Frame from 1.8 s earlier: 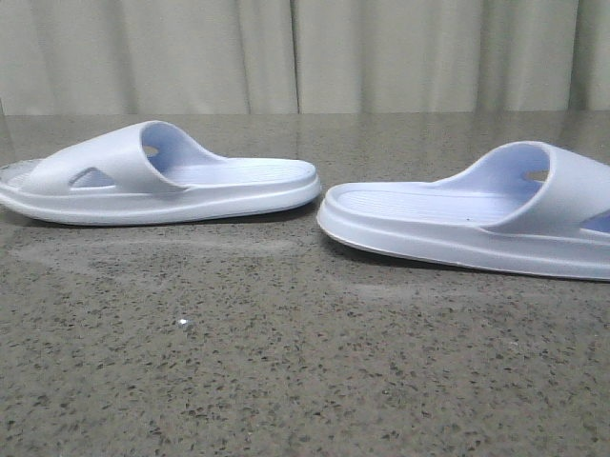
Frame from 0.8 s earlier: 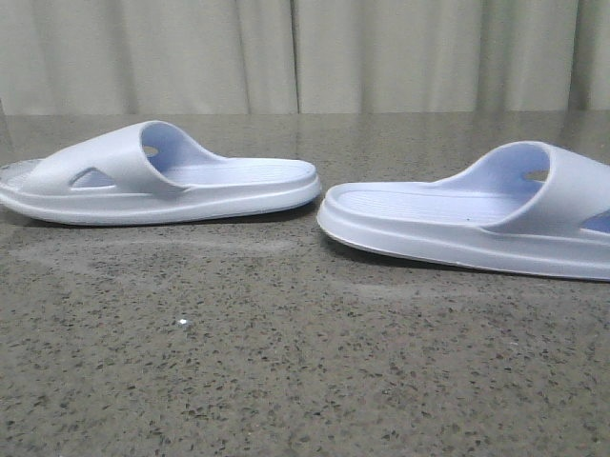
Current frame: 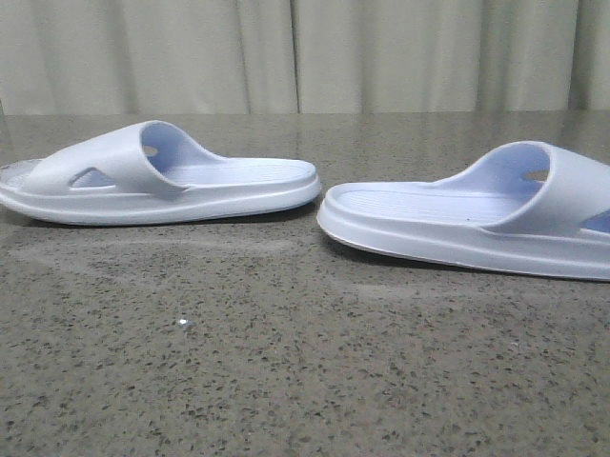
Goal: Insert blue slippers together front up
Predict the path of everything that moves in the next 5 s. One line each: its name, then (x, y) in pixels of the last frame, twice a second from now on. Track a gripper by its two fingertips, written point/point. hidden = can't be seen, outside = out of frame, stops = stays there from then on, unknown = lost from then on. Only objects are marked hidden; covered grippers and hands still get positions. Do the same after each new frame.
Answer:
pale blue slipper: (157, 181) (157, 181) (157, 181) (157, 181) (157, 181) (157, 181) (157, 181) (157, 181) (163, 177) (170, 166) (174, 130)
left gripper: outside outside outside outside outside outside (32, 110)/(0, 205) (60, 124)/(7, 216) (53, 151)/(29, 206) (47, 158)/(40, 190) outside

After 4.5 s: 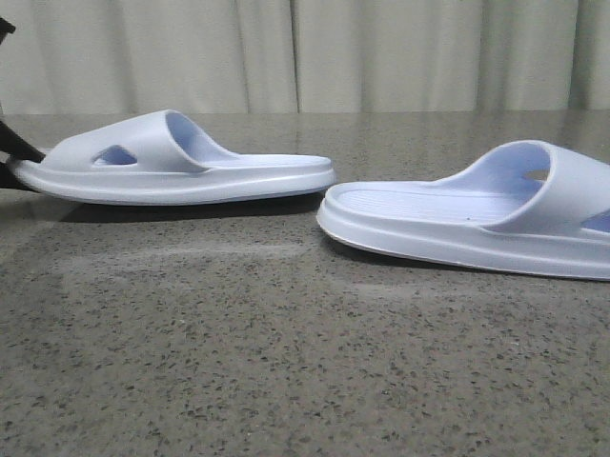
pale blue slipper: (171, 166) (174, 129) (178, 92) (181, 56) (181, 54) (179, 57) stops
pale blue slipper: (496, 219) (498, 219) (499, 219) (501, 219) (501, 219) (501, 219) (501, 219) (501, 219) (497, 215) (493, 211) (516, 142)

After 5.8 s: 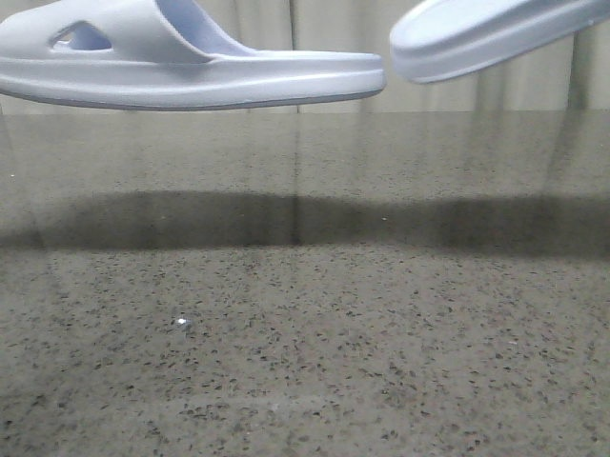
pale blue slipper: (176, 62) (181, 58) (186, 53) (185, 57) (180, 89) (192, 114) (188, 131) (177, 138) (177, 129) (178, 114) (200, 82)
pale blue slipper: (551, 0) hidden (443, 0) (428, 2) (417, 45) (395, 67) (366, 79) (322, 95) (303, 100) (298, 91) (318, 48)
left gripper: outside outside outside outside outside (24, 73)/(14, 114) (33, 68)/(20, 107) (39, 57)/(25, 93) (46, 41)/(31, 78) (51, 20)/(37, 58) (57, 11)/(47, 50)
right gripper: outside outside outside outside (598, 24)/(608, 62) (565, 42)/(588, 77) (535, 62)/(557, 94) (474, 83)/(495, 113) (448, 95)/(469, 124) (439, 87)/(461, 118) (445, 73)/(468, 106)

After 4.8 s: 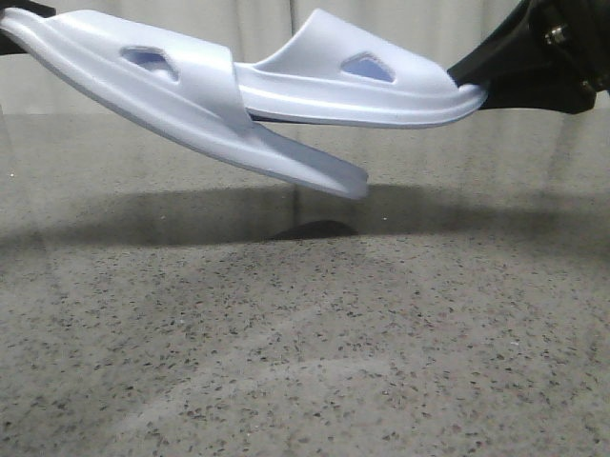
pale blue slipper: (183, 103) (227, 50) (242, 47) (235, 79) (232, 146) (252, 176) (260, 190) (260, 200) (259, 208) stops
pale blue slipper: (305, 78) (338, 0) (359, 0) (373, 32) (382, 97) (382, 124) (393, 141) (395, 152) (394, 160) stops
left gripper: (55, 11)/(42, 50) (61, 10)/(54, 50) (68, 9)/(62, 51) (73, 32)/(63, 72) (89, 88)/(74, 124) (117, 138)/(100, 171) (128, 145)/(106, 181) (129, 108)/(98, 177) (118, 65)/(76, 164) outside outside

